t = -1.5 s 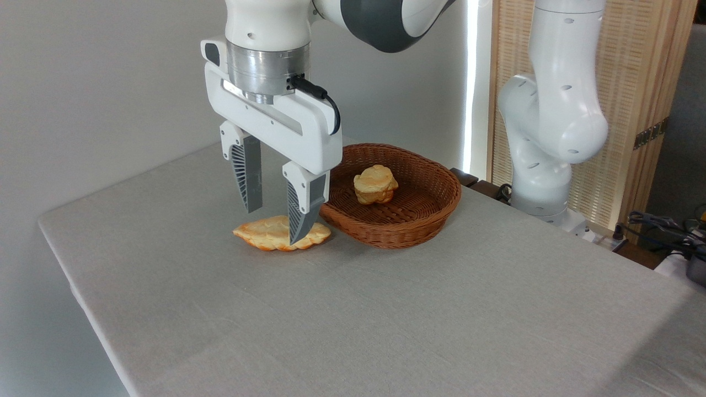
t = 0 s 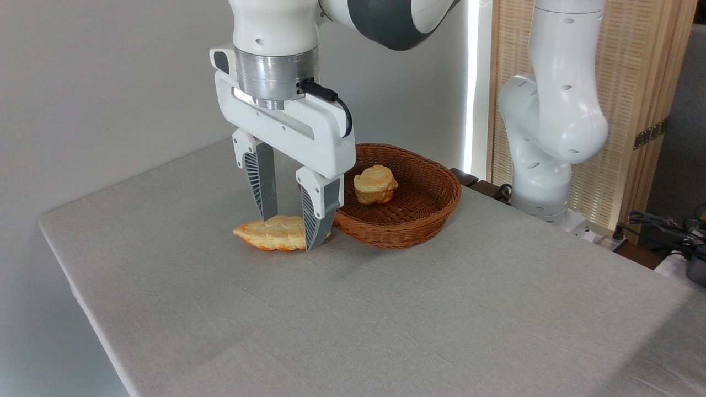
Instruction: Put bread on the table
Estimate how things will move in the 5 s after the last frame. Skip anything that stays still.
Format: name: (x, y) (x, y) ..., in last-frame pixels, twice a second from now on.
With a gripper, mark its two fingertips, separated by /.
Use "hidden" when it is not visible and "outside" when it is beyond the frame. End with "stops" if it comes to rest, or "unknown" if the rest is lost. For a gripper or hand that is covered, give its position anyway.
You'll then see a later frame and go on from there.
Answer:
round golden bread roll: (375, 184) (375, 184) (375, 184) (375, 184) (375, 184) (375, 184) (376, 183) (374, 181) (342, 165) (303, 204) (301, 241)
white gripper with gray fingers: (266, 221)/(308, 250) (279, 215)/(316, 243) (292, 209)/(324, 236) (338, 173)/(349, 194) (368, 162)/(371, 183) (373, 167)/(374, 189) (374, 175)/(373, 197) (372, 176)/(371, 192) (339, 161)/(342, 173) (296, 197)/(308, 213) (290, 234)/(309, 253)

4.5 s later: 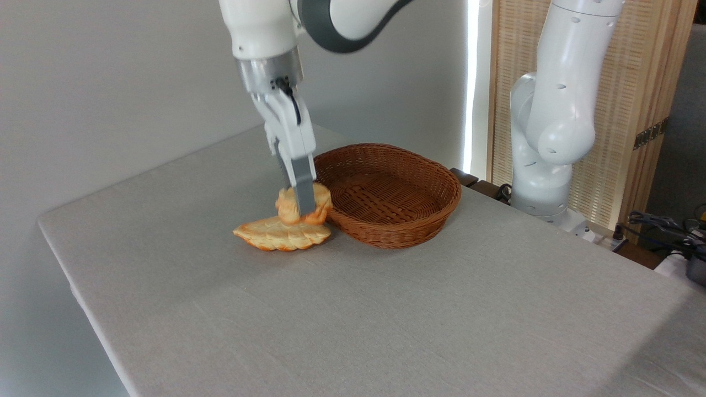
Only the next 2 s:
round golden bread roll: (303, 204) (301, 241) (293, 268) stops
white gripper with gray fingers: (296, 197)/(308, 213) (290, 234)/(309, 253) (287, 237)/(310, 262) (245, 228)/(286, 257) (225, 225)/(274, 255)

